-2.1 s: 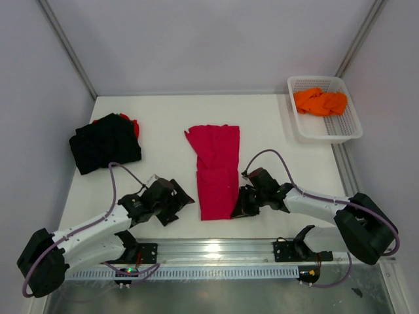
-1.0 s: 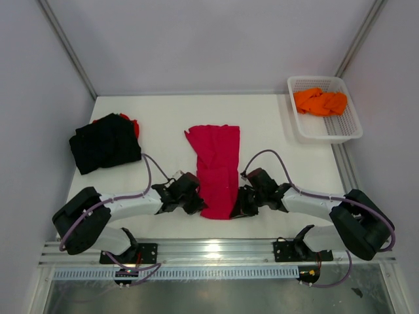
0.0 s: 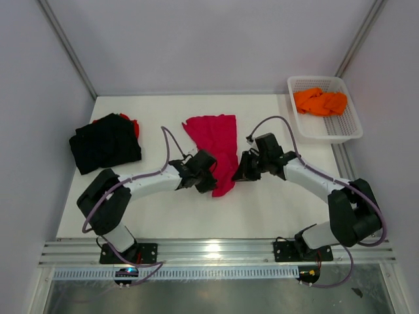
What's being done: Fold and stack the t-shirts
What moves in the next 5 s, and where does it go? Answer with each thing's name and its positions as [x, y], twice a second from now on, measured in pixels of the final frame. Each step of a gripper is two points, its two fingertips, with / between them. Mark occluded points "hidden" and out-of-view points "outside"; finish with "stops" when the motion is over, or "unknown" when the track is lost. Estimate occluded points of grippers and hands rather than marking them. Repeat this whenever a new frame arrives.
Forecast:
crimson t-shirt: [215, 148] [213, 133] [211, 126] [210, 122] [211, 123] [211, 123] [211, 123] [211, 123] [210, 124] [209, 138] [209, 142]
robot's left gripper: [215, 186]/[215, 186] [210, 141]/[210, 141] [206, 122]/[206, 122] [201, 105]/[201, 104] [199, 119]/[203, 108] [196, 121]/[202, 110] [187, 107]/[194, 97] [165, 114]/[175, 104] [158, 134]/[168, 125] [156, 140]/[167, 130] [153, 141]/[164, 131]
robot's right gripper: [233, 177]/[234, 178] [232, 154]/[233, 154] [228, 118]/[228, 118] [225, 104]/[225, 104] [227, 113]/[234, 117] [227, 122]/[234, 126] [221, 116]/[228, 119] [216, 113]/[222, 117] [199, 130]/[205, 134] [200, 150]/[206, 153] [199, 171]/[207, 172]

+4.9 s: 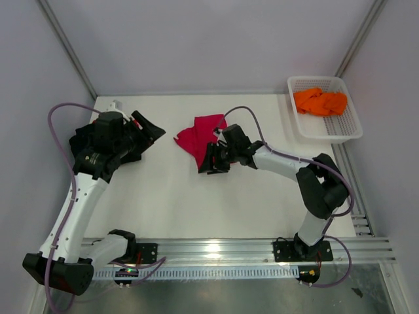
crimson t-shirt: [209, 142] [209, 142] [209, 144] [209, 145] [209, 146] [205, 153] [202, 157] [202, 158] [202, 159] [205, 167] [204, 184]
robot's left gripper: [153, 141]/[164, 131] [154, 141]/[164, 131] [151, 142]/[163, 132] [150, 139]/[162, 129] [144, 137]/[155, 126] [141, 137]/[153, 126] [140, 138]/[153, 126] [142, 139]/[155, 127] [142, 139]/[155, 127] [142, 139]/[155, 127] [142, 147]/[156, 134]
robot's right gripper: [199, 171]/[207, 172] [197, 120]/[206, 115] [210, 146]/[218, 140] [212, 151]/[221, 147] [214, 158]/[223, 155] [194, 171]/[203, 171] [170, 171]/[178, 172] [186, 140]/[195, 136] [204, 153]/[213, 148] [211, 167]/[221, 164] [210, 189]/[220, 188]

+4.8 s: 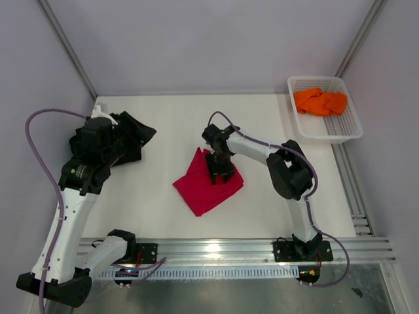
crimson t-shirt: [207, 183] [200, 186] [197, 188] [197, 188] [197, 188] [197, 188] [198, 187] [198, 184] [191, 174] [164, 155] [137, 137]
robot's left gripper: [141, 142]/[154, 130] [150, 169]/[163, 157] [153, 220]/[166, 208] [157, 219]/[165, 205] [163, 208]/[170, 194] [166, 202]/[171, 192] [171, 197]/[174, 191] [172, 195]/[173, 194] [170, 171]/[171, 170] [153, 142]/[154, 141] [127, 119]/[128, 118]
robot's right gripper: [214, 184]/[223, 182] [198, 188]/[208, 188] [186, 161]/[195, 161] [197, 149]/[206, 149] [200, 148]/[209, 148] [204, 147]/[213, 148] [205, 147]/[214, 148] [206, 149]/[215, 149] [210, 152]/[219, 152] [217, 152]/[226, 153] [218, 154]/[227, 155]

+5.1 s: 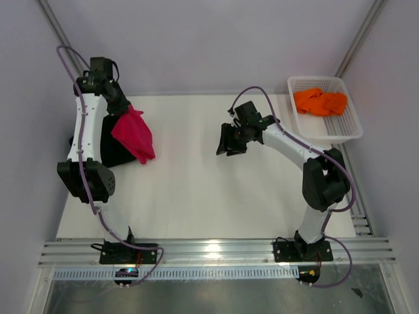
crimson t-shirt: [134, 134] [134, 132] [133, 124] [118, 124] [105, 131] [104, 136] stops
robot's left gripper: [126, 113]/[127, 112] [126, 112]/[127, 112] [129, 106]/[130, 105] [106, 100]/[107, 99] [83, 123]/[84, 122] [76, 128]/[77, 127] [71, 125]/[72, 124] [75, 142]/[82, 134] [66, 113]/[76, 102] [95, 147]/[104, 138] [98, 149]/[106, 141]
robot's right gripper: [218, 153]/[227, 154] [217, 153]/[226, 154] [216, 155]/[225, 156] [216, 155]/[225, 156] [217, 155]/[226, 156] [219, 158]/[228, 159] [221, 162]/[231, 163] [224, 167]/[233, 168] [224, 170]/[233, 172] [227, 175]/[236, 176] [228, 174]/[237, 175]

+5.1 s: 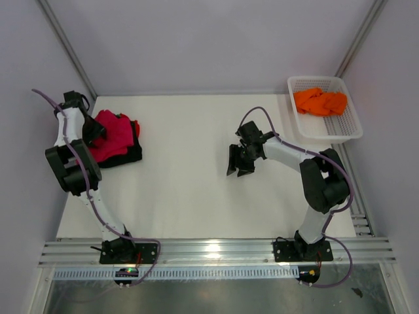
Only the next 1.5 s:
robot's left gripper: [97, 147]/[105, 139] [83, 119]/[92, 110] [99, 150]/[108, 143] [93, 133]/[101, 124]

